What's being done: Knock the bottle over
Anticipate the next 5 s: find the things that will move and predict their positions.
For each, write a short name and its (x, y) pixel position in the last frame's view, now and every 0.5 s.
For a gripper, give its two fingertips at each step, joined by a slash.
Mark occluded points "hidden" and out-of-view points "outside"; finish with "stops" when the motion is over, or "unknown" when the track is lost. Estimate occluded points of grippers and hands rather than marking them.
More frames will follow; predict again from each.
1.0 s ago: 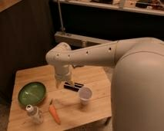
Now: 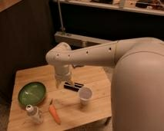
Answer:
robot's right gripper: (58, 86)/(74, 84) (58, 86)/(74, 84) (58, 86)/(74, 84) (57, 85)/(73, 83) (40, 79)/(58, 76) (23, 87)/(35, 84) (10, 99)/(11, 98) (13, 108)/(15, 106) (15, 112)/(17, 110) (13, 116)/(15, 114) (16, 115)/(17, 114)

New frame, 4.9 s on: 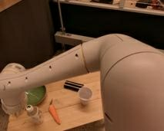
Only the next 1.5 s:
clear plastic bottle with white cap: (35, 114) (35, 115) (37, 114) (39, 113)
robot's right gripper: (15, 115)/(17, 114) (18, 112)/(20, 111) (23, 107)/(25, 106) (35, 98)/(36, 97)

